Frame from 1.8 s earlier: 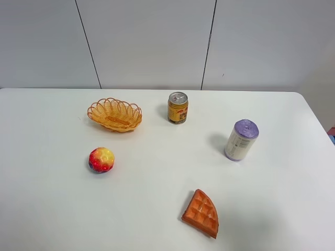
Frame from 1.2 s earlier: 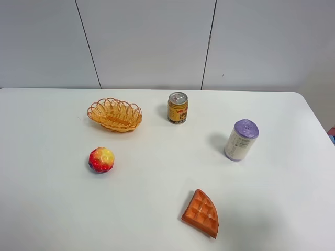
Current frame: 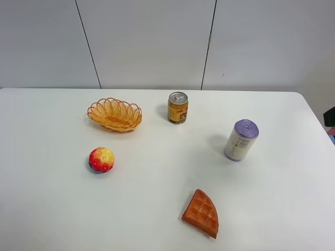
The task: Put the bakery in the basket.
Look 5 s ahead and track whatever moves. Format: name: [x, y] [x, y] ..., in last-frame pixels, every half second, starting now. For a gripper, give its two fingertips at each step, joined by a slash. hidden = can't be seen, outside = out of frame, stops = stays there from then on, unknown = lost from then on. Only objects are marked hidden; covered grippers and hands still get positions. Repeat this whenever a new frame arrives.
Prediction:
black robot gripper: outside [296, 132]/[334, 129] [268, 144]/[310, 139] [235, 167]/[280, 159] [207, 188]/[254, 178] [192, 199]/[239, 194] [189, 206]/[235, 202] [189, 212]/[233, 209] [188, 216]/[230, 213] [182, 209]/[222, 208] [180, 208]/[220, 207]

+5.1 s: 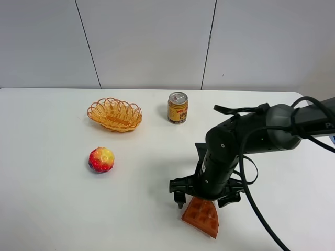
brown waffle wedge: [202, 214] [203, 213] [206, 214] [207, 212] [187, 164] [151, 96] [122, 96] [114, 98] [113, 98] [113, 109] [112, 112]
black robot gripper: [180, 208]/[220, 207] [184, 214]/[223, 213] [188, 216]/[219, 214] [191, 217]/[219, 212] [172, 171]/[196, 164] [136, 105]/[157, 98] [105, 108]/[120, 99] [99, 111]/[115, 102] [97, 111]/[114, 102] [100, 110]/[115, 102] [105, 106]/[120, 93]

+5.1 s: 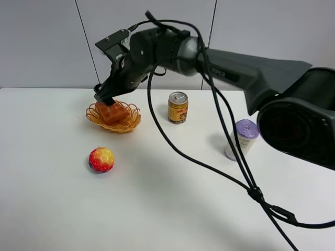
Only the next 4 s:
black robot gripper: [106, 105]/[121, 91] [131, 106]/[161, 87] [209, 94]/[242, 83] outside outside outside outside outside outside

